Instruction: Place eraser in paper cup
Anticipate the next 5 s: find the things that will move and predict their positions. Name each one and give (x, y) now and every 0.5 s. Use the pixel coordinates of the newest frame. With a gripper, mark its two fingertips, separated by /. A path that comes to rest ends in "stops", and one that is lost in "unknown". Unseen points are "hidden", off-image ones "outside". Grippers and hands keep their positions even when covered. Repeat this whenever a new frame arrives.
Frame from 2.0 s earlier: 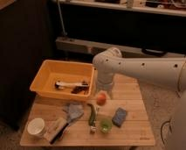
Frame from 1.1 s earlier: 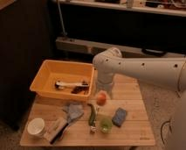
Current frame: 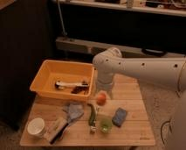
robot's right gripper: (94, 94)/(112, 97) (94, 94)/(112, 97) (79, 96)/(97, 94) (73, 97)/(90, 92) (70, 101)/(84, 91) (68, 105)/(77, 90) (65, 106)/(72, 90) (64, 110)/(63, 92) (62, 111)/(59, 92) (61, 114)/(49, 96) (61, 113)/(46, 98)

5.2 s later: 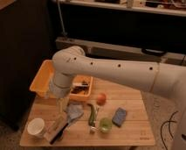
wooden eraser with black felt: (56, 130) (56, 130) (56, 130) (56, 130) (56, 130) (56, 130) (55, 130) (52, 129) (62, 126) (73, 121) (65, 109)
robot's right gripper: (60, 112)/(45, 98) (54, 123)/(38, 109) (54, 131)/(39, 117) (58, 136)/(42, 122) (60, 137)/(44, 124) (60, 134)/(45, 121) (57, 132)/(45, 124) (50, 129)/(48, 128) (59, 130)/(58, 129) (74, 119)/(73, 117) (63, 105)/(62, 104)

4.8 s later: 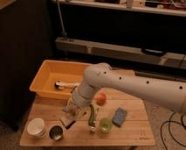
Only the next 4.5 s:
wooden eraser with black felt: (72, 115) (55, 99) (36, 101) (31, 110) (29, 118) (30, 123) (31, 126) stops
robot's right gripper: (71, 113)/(70, 111) (51, 96)/(50, 95) (33, 99)/(32, 98) (24, 111)/(23, 110) (24, 116)/(23, 115) (24, 122)/(23, 121) (26, 125)/(25, 124) (27, 126)/(26, 125) (30, 128)/(23, 124) (37, 131)/(18, 119)

